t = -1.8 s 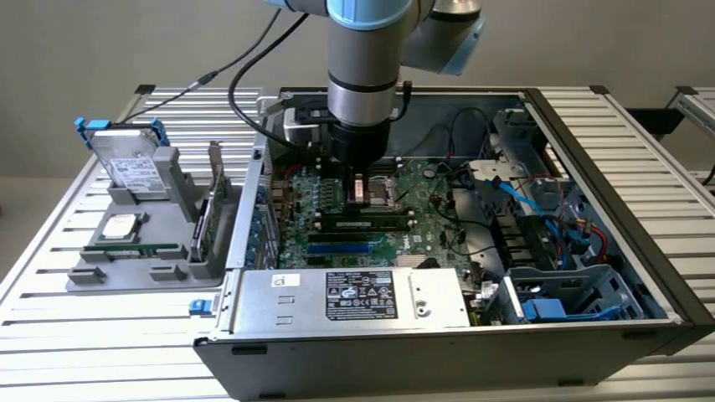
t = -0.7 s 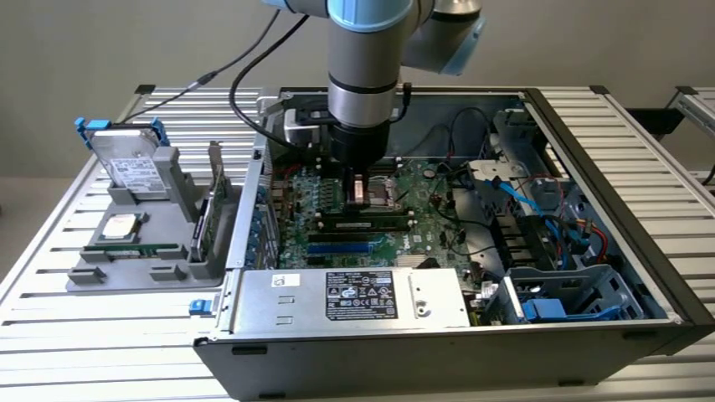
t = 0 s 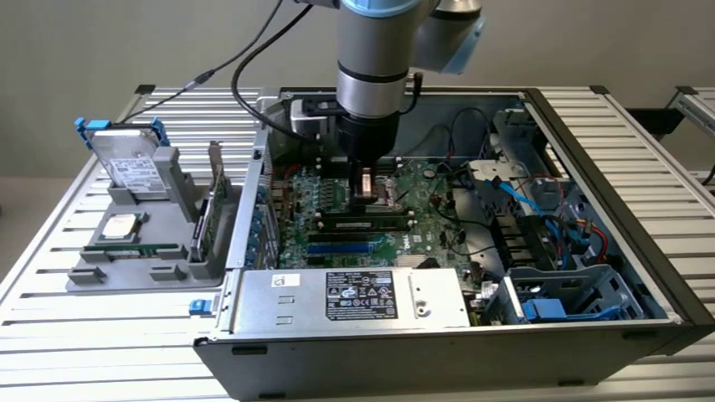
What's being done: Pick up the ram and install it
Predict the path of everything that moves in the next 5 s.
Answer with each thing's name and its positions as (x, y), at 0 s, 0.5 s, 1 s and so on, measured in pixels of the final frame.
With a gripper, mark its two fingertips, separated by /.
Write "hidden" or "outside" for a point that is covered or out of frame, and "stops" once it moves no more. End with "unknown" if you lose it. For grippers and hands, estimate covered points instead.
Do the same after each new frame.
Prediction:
gripper: (356, 210)/(356, 210) (363, 210)/(363, 210) (371, 209)/(371, 209) stops

